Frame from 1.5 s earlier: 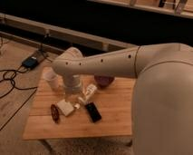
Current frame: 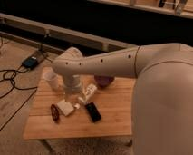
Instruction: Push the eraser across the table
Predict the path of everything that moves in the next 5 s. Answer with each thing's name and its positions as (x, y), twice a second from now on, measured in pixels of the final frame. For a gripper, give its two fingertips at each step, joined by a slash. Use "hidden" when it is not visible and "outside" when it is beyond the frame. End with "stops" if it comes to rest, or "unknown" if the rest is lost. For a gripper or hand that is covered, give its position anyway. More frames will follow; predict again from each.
black eraser: (93, 112) (93, 112) (93, 112) (93, 112) (93, 112) (93, 112) (93, 112) (93, 112) (92, 112) (85, 113) (81, 113)
robot's right gripper: (67, 102)/(86, 100) (67, 102)/(86, 100) (70, 102)/(88, 100) (79, 102)/(97, 100) (89, 104)/(106, 102) (97, 108)/(113, 106) (101, 112)/(117, 110) (102, 113)/(118, 112) (97, 114)/(113, 111) (90, 116)/(106, 112) (83, 116)/(98, 112)

